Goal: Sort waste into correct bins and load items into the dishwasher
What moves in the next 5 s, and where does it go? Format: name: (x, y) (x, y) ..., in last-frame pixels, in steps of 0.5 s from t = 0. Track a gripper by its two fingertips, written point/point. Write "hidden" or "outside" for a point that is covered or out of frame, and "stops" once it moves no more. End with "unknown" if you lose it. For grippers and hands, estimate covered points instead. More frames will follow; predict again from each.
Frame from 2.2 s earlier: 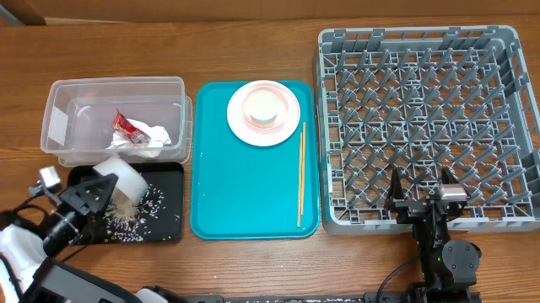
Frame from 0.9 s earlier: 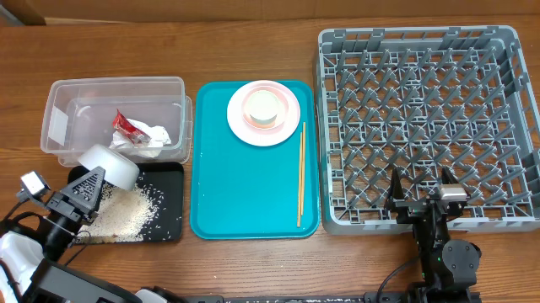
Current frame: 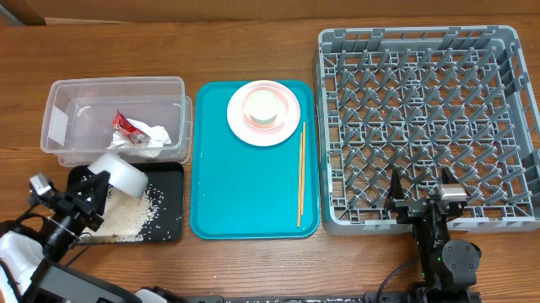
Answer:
grey-white bowl: (119, 175) (132, 164) (213, 155) (241, 179) stops
robot's left gripper: (109, 174)/(109, 173) (127, 153)/(127, 153) (229, 146)/(229, 146) (273, 184)/(273, 184) (266, 182)/(266, 182) (263, 180)/(265, 180) (260, 176)/(271, 177) (231, 108)/(248, 104) (108, 123)/(140, 94) (94, 133)/(127, 97) (94, 133)/(127, 97)
robot's right gripper: (395, 170)/(442, 168) (395, 170)/(442, 168) (395, 170)/(442, 168) (395, 170)/(442, 168) (395, 170)/(442, 168) (383, 173)/(429, 164) (403, 167)/(453, 158) (375, 158)/(415, 159) (277, 178)/(311, 163) (247, 183)/(274, 168) (248, 162)/(248, 162)

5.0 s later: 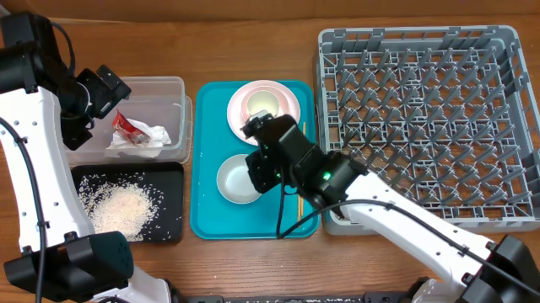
robot's right gripper: (248, 162)/(248, 162) (275, 158)/(278, 157) (291, 156)/(297, 155) (294, 164)/(302, 163) (290, 166)/(299, 165) (292, 170)/(303, 169) (290, 171)/(302, 171) (286, 171)/(298, 171) (293, 165)/(306, 165) (288, 164)/(302, 164) (289, 168)/(300, 168)

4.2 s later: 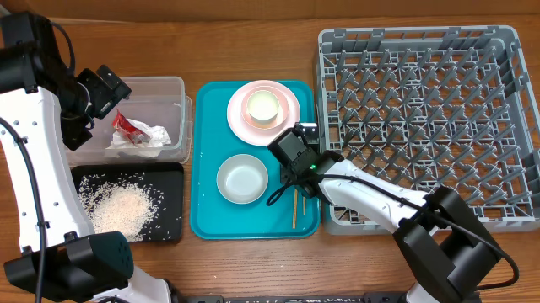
wooden chopstick: (296, 181) (296, 181) (296, 181) (296, 181) (296, 181) (293, 183) (305, 174) (335, 153) (364, 131) (364, 139) (364, 148)
robot's right gripper: (293, 164)/(306, 164) (290, 167)/(302, 167) (289, 169)/(298, 170) (288, 166)/(301, 167) (288, 165)/(303, 167) (290, 169)/(291, 169) (296, 162)/(296, 162) (326, 134)/(326, 134) (364, 115)/(364, 115) (356, 120)/(367, 118) (302, 128)/(313, 125)

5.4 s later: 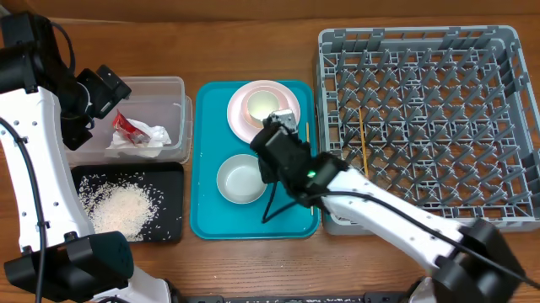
wooden chopstick: (310, 168) (310, 168) (309, 168) (299, 169) (299, 172) (301, 149) (335, 112) (368, 106) (367, 116) (367, 126) (366, 132)
robot's right gripper: (268, 154)/(285, 150) (285, 162)/(303, 160) (292, 164)/(312, 164) (289, 166)/(302, 166) (294, 167)/(295, 167) (301, 147)/(301, 147) (343, 105)/(344, 105) (374, 103)/(374, 103) (370, 112)/(370, 112) (367, 124)/(368, 123) (367, 124)/(369, 123)

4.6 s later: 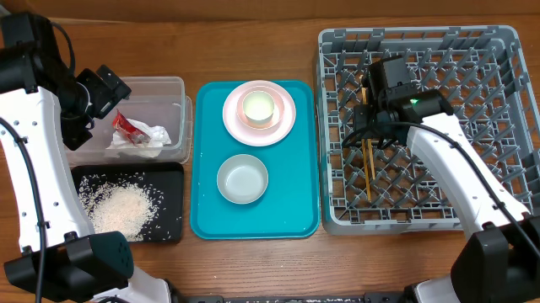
wooden chopstick: (367, 128) (365, 133) (363, 138) stops
robot's right gripper: (367, 124)/(369, 123) (366, 124)/(369, 123) (366, 124)/(370, 123) (341, 123)/(360, 121) (326, 124)/(348, 123) (317, 124)/(351, 123) (314, 122)/(349, 122) (309, 85)/(326, 84) (292, 36)/(299, 35) (244, 90)/(253, 85) (238, 105)/(246, 99)

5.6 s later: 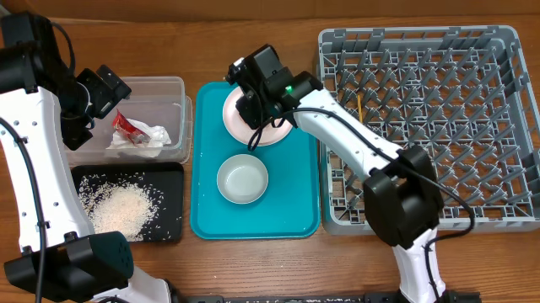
white cup: hidden hidden hidden hidden hidden hidden hidden hidden (331, 24) (333, 31) (337, 42)
robot's right gripper: (244, 113)/(250, 107) (251, 115)/(254, 113) (251, 116)/(256, 112) (250, 115)/(256, 110) (251, 117)/(257, 112) (251, 115)/(258, 109) (254, 117)/(258, 113) (256, 113)/(256, 113) (279, 54)/(279, 54) (359, 23)/(359, 23) (347, 41)/(347, 41)

